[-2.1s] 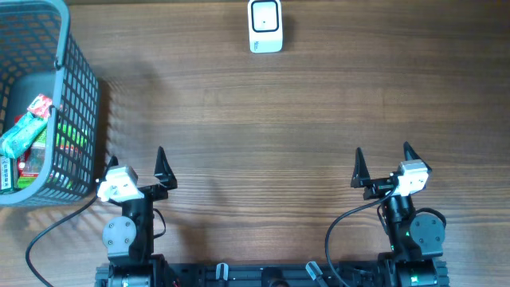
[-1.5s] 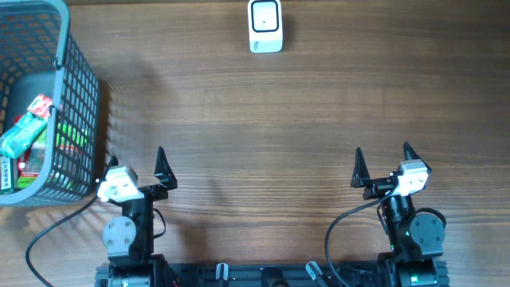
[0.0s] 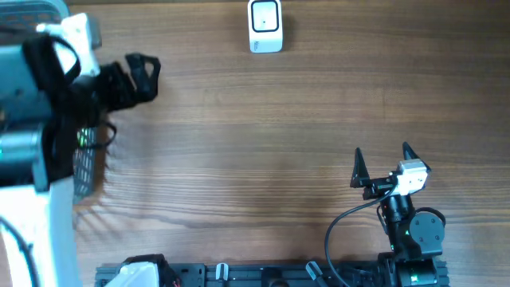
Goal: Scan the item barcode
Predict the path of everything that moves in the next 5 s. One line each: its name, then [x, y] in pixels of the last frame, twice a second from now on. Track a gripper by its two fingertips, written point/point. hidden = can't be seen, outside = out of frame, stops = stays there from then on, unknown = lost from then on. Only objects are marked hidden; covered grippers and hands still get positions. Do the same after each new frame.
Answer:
green snack bag: [49, 153] [49, 153] [49, 153] [49, 153] [6, 102] [70, 73] [230, 127] [249, 138] [267, 149] [274, 153] [274, 153]
robot's left gripper: [109, 74]/[156, 64] outside [27, 174]/[43, 135] [55, 176]/[63, 155] outside [68, 75]/[69, 75] [216, 125]/[216, 125] [247, 148]/[282, 147] [28, 65]/[57, 27] outside/[15, 103] [9, 161]/[23, 124]

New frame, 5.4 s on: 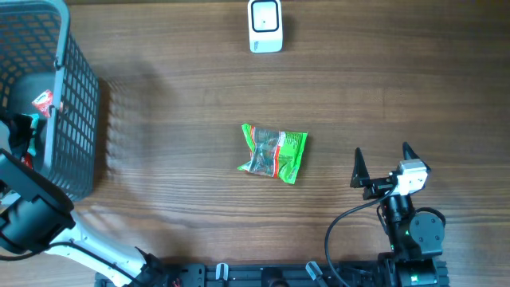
teal wipes packet: [23, 135] [108, 142] [193, 150] [212, 162] [211, 166] [210, 166] [216, 169] [226, 170] [229, 171] [222, 180] [220, 175]
robot's left gripper: [24, 144]/[25, 141] [22, 85]/[22, 84] [183, 144]/[186, 143] [192, 159]/[216, 147] [203, 168]/[212, 164] [196, 154]/[199, 153] [192, 171]/[211, 164] [216, 175]/[216, 175] [223, 182]/[240, 178] [219, 183]/[237, 183] [225, 171]/[235, 172]

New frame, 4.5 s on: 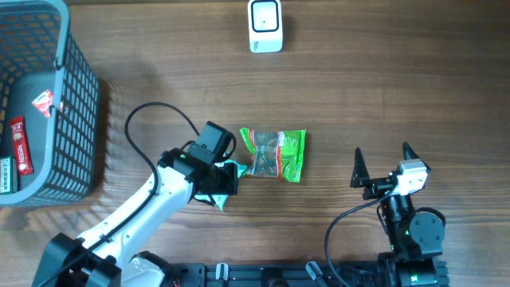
teal wipes packet: [222, 180] [220, 175] [218, 169] [217, 165] [222, 158] stops
small red and white pack: [48, 104] [48, 104] [48, 104] [48, 104] [48, 104] [48, 104] [48, 104] hidden hidden [67, 119] [61, 117]
robot's left gripper: [219, 183]/[237, 183] [225, 171]/[235, 172] [214, 149]/[214, 149] [207, 176]/[208, 175] [203, 150]/[218, 147] [3, 67]/[39, 31] [24, 121]/[52, 91] [48, 124]/[66, 104] [50, 118]/[62, 105] [13, 85]/[27, 65] [55, 88]/[78, 66]

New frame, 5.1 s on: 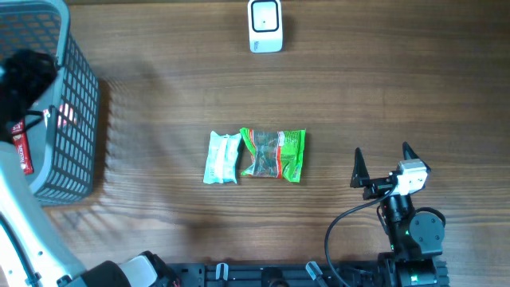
small red and white pack: [61, 116] [61, 116] [61, 117] [13, 94] [83, 106] [176, 127] [182, 129] [181, 130] [181, 130] [181, 130] [171, 122]
robot's left gripper: [30, 86]/[54, 59] [36, 124]/[59, 91] [58, 127]/[65, 111] [2, 108]/[8, 88] [99, 115]/[119, 98] [167, 154]/[188, 145] [157, 127]/[181, 120] [172, 124]/[175, 123] [170, 128]/[177, 126] [172, 132]/[178, 130] [156, 118]/[156, 118]

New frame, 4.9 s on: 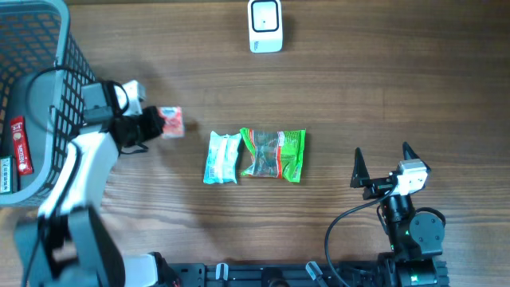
small red and white pack: [171, 122] hidden [173, 143] [173, 143] [174, 143] [181, 141] [183, 136] hidden [187, 140] hidden [189, 144]
robot's left gripper: [163, 121]/[163, 121] [188, 136]/[188, 136] [185, 138]/[199, 142] [138, 125]/[150, 121] [158, 141]/[169, 138] [175, 143]/[175, 143] [180, 136]/[181, 136] [185, 143]/[185, 143] [184, 142]/[196, 144] [190, 142]/[203, 143] [165, 126]/[199, 122]

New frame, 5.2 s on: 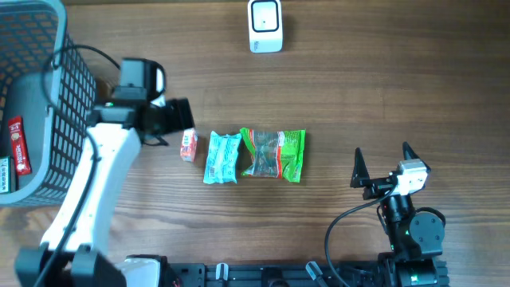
red coffee stick sachet: [19, 146] [19, 146] [19, 146] [20, 145] [24, 141] [32, 135] [31, 133] [42, 137] [65, 145] stops
robot's left gripper: [156, 123]/[190, 115] outside/[17, 59] outside/[22, 136] [2, 150]/[30, 124] [27, 147]/[46, 130] [36, 137]/[54, 117] [32, 140]/[49, 124] [25, 120]/[25, 120] [29, 81]/[45, 69] [11, 138]/[32, 108] [64, 149]/[66, 146]

